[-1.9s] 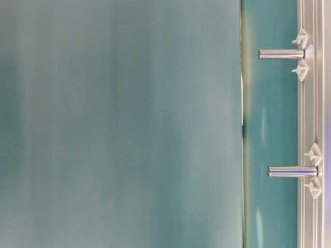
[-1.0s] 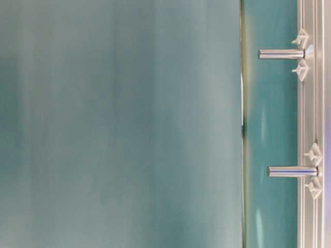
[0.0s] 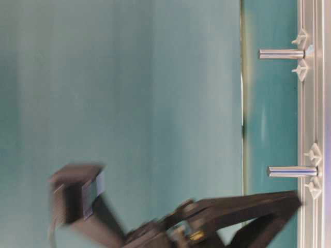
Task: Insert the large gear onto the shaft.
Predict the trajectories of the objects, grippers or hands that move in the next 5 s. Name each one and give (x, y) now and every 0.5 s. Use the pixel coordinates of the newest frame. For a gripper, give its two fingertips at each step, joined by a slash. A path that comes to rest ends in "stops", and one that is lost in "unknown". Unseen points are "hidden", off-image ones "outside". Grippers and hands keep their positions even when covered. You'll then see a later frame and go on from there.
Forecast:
large blue gear: hidden hidden hidden hidden hidden hidden hidden hidden hidden (330, 199) (311, 171)
robot's left gripper: (282, 192)/(283, 193) outside outside outside outside outside outside outside outside outside (277, 145)/(312, 162)

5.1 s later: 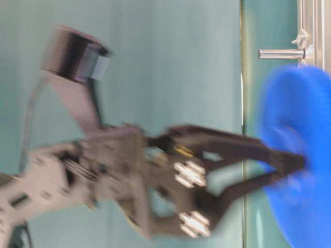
large blue gear: (305, 163) (231, 114) (235, 107) (242, 72) (245, 55) (248, 47) (257, 48) (262, 49) (261, 50) (261, 52) (261, 53)
robot's left gripper: (259, 135)/(289, 150) (177, 89)/(188, 97) (200, 89)/(215, 96) (207, 59)/(224, 64) (214, 41)/(231, 44) (217, 33)/(235, 36) (225, 34)/(244, 36) (232, 35)/(252, 36) (231, 41)/(250, 42) (232, 40)/(250, 40) (231, 41)/(250, 39)

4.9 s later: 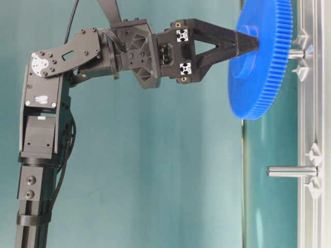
large blue gear: (261, 53) (261, 54) (296, 54) stops
robot's left gripper: (232, 41)/(250, 39) (230, 47)/(251, 42) (228, 53)/(248, 45) (229, 53)/(249, 45) (214, 43)/(233, 36) (191, 44)/(205, 37) (173, 48)/(184, 40) (165, 46)/(174, 34) (178, 46)/(187, 28) (183, 49)/(193, 30) (185, 48)/(196, 30)

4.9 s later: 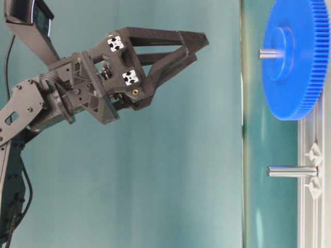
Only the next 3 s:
robot's left gripper: (184, 49)/(194, 30) (185, 48)/(196, 30) (190, 49)/(201, 31) (194, 51)/(206, 33) (194, 51)/(206, 33) (186, 48)/(197, 29) (175, 45)/(183, 26)

